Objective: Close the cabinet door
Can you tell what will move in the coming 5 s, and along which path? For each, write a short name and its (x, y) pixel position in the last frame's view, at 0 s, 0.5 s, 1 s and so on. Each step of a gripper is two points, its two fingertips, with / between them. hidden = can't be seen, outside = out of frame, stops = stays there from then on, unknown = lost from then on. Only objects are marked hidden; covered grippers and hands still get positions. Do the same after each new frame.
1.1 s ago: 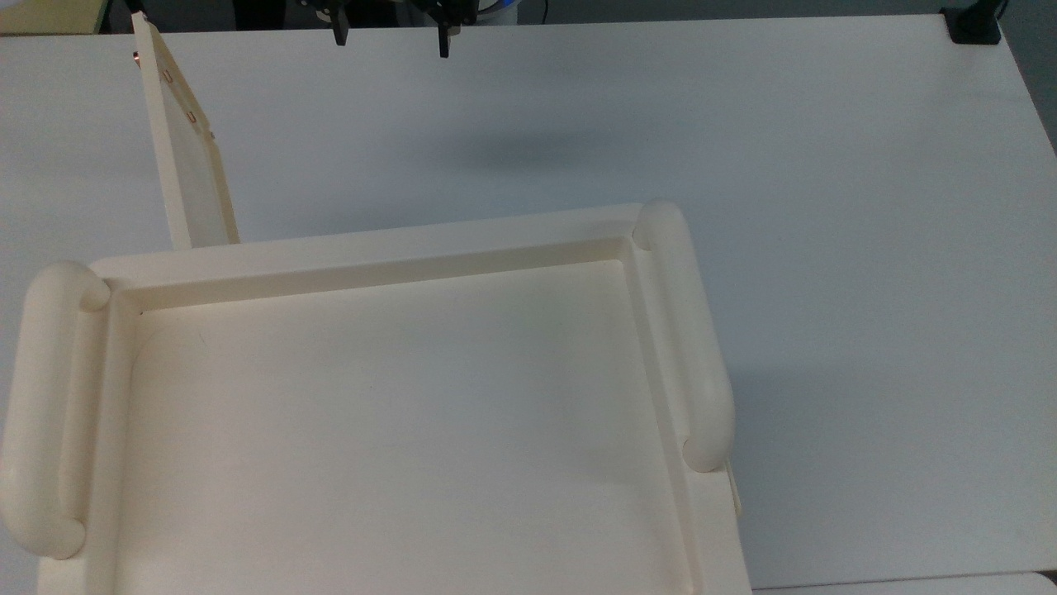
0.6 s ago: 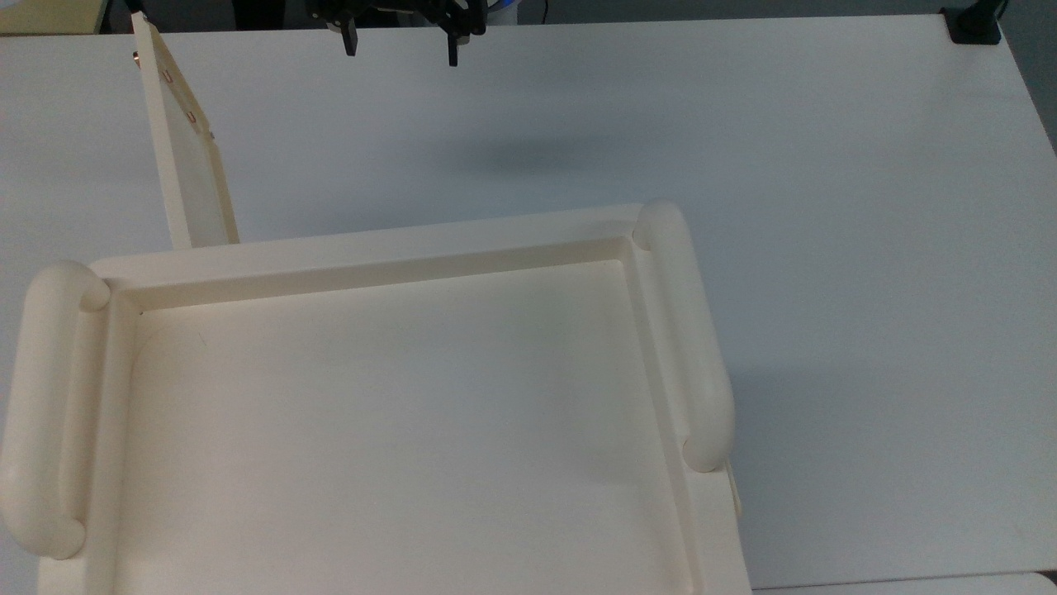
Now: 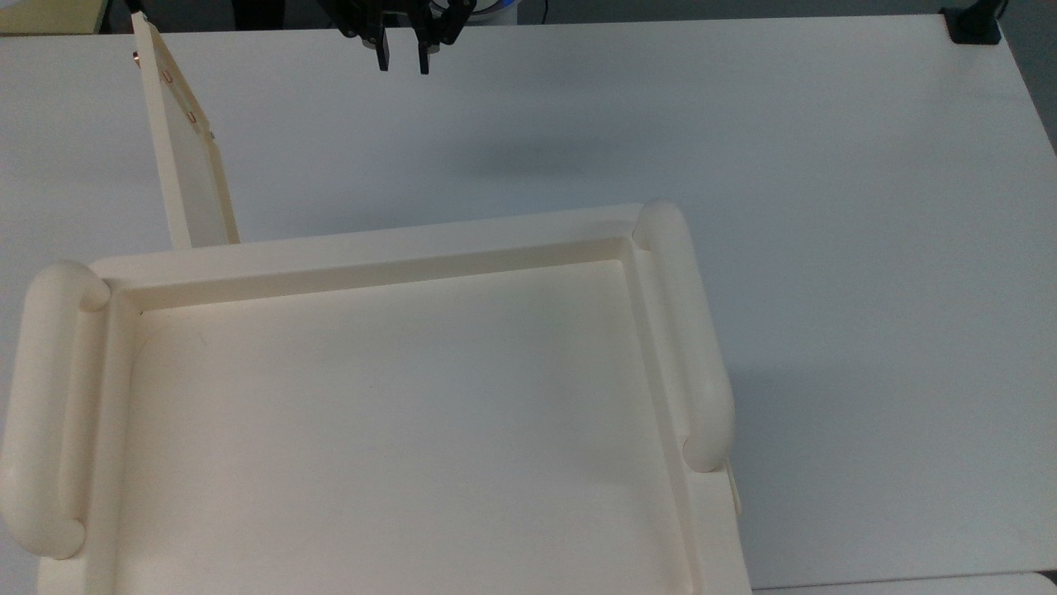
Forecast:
cream cabinet door: (195, 192) (195, 192) (195, 192) (195, 192) (195, 192) (218, 192) (297, 200) (373, 236) hidden hidden hidden
gripper: (386, 66)/(425, 69) (401, 60)/(401, 60) outside outside (62, 24)/(63, 25) (139, 63)/(140, 63) (291, 92)/(292, 92) (393, 211)/(394, 211) (391, 254)/(392, 254) (381, 279)/(382, 279) (381, 283)/(383, 283)

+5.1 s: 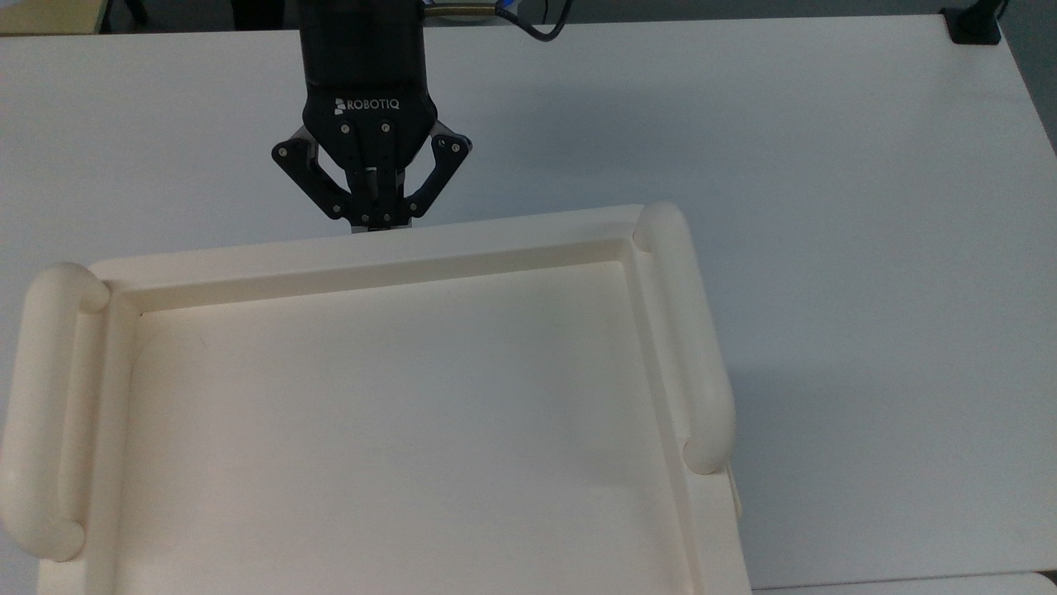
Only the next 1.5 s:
gripper: (382, 284)/(383, 284) (431, 249)/(433, 249) (440, 119)/(441, 119) (425, 63)/(444, 63)

